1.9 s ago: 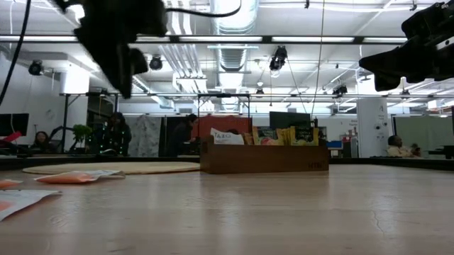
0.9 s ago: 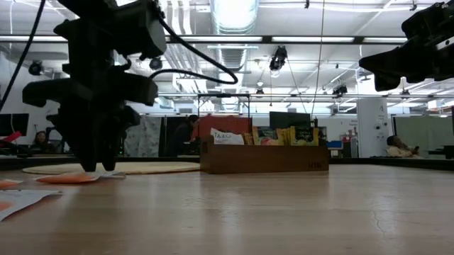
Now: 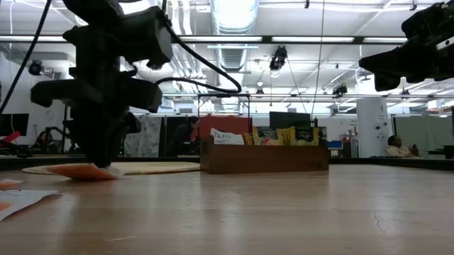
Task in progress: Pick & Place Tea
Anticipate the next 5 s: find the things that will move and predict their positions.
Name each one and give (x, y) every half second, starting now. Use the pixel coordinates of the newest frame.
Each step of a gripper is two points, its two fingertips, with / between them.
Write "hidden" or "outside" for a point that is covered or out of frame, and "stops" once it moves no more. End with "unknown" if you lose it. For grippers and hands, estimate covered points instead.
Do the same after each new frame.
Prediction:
white and orange tea packet: (84, 171) (136, 125) (205, 104) (230, 114) (232, 119) (229, 122) (227, 127) (228, 132) (232, 137) stops
robot's left gripper: (108, 174)/(107, 174) (153, 118)/(153, 118) (207, 96)/(207, 96) (232, 101)/(232, 101) (229, 113)/(229, 113) (224, 112)/(224, 112) (224, 114)/(224, 115) (225, 108)/(228, 112) (224, 86)/(227, 89) (213, 92)/(213, 93) (235, 113)/(235, 113)

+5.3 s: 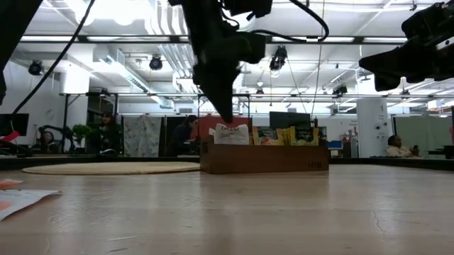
white and orange tea packet: (10, 203) (10, 203) (10, 203) (10, 203) (10, 203) (20, 186) (37, 158) (54, 130) (191, 66) (217, 79) (241, 100)
robot's left gripper: (229, 118)/(229, 118) (168, 80)/(168, 80) (55, 71)/(36, 47) outside (30, 162)/outside (36, 192)/outside (13, 208)/(11, 208) (90, 135)/(90, 135) (196, 61)/(196, 61) (226, 73)/(226, 73) (242, 88)/(242, 88)

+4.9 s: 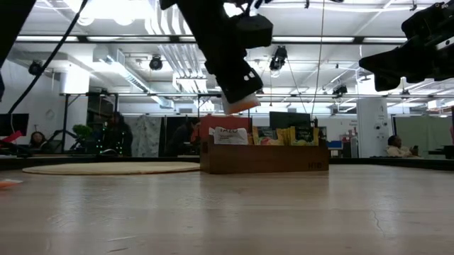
white and orange tea packet: (240, 100) (248, 105) (234, 122) (227, 133) (230, 132) stops
robot's left gripper: (240, 89)/(240, 89) (249, 92)/(249, 92) (234, 111)/(234, 111) (227, 121)/(227, 121) (229, 129)/(230, 130) (232, 117)/(234, 120) (228, 119)/(230, 122) (222, 104)/(225, 109) (234, 110)/(237, 111) (241, 106)/(244, 108) (244, 108)/(244, 108)

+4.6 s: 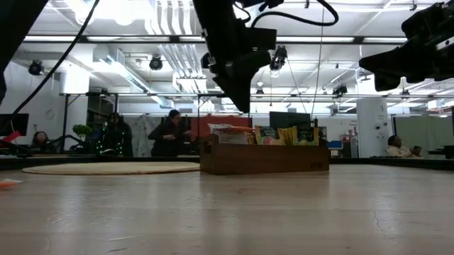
robot's left gripper: (242, 106)/(245, 108) (244, 110)/(244, 110) (239, 127)/(239, 127) (239, 131)/(239, 131) (246, 127)/(246, 127) (240, 129)/(240, 129) (234, 128)/(234, 128) (232, 108)/(232, 108) (162, 69)/(169, 67) (58, 67)/(69, 59) outside

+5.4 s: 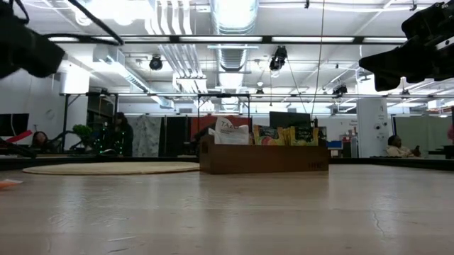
white and orange tea packet: (2, 183) (2, 183) (0, 179) hidden (26, 132) (136, 81) (212, 84) (237, 98) (233, 119) (229, 124) (227, 128)
robot's left gripper: outside outside outside outside (2, 114)/(2, 114) (132, 75)/(132, 75) (208, 69)/(208, 69) (231, 84)/(231, 84) (228, 107)/(228, 107) (221, 112)/(221, 112) (219, 122)/(219, 122)

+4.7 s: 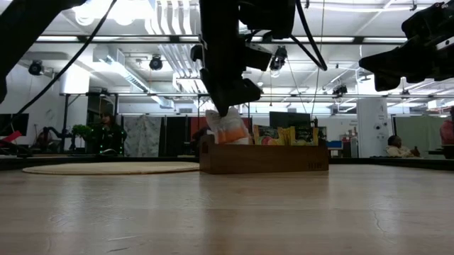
robot's left gripper: (222, 113)/(222, 113) (221, 121)/(221, 121) (219, 119)/(222, 125) (218, 103)/(222, 110) (223, 105)/(225, 108) (231, 129)/(231, 129) (238, 135)/(238, 135) (238, 136)/(238, 136) (238, 136)/(238, 136) (237, 127)/(237, 127) (225, 88)/(225, 88)

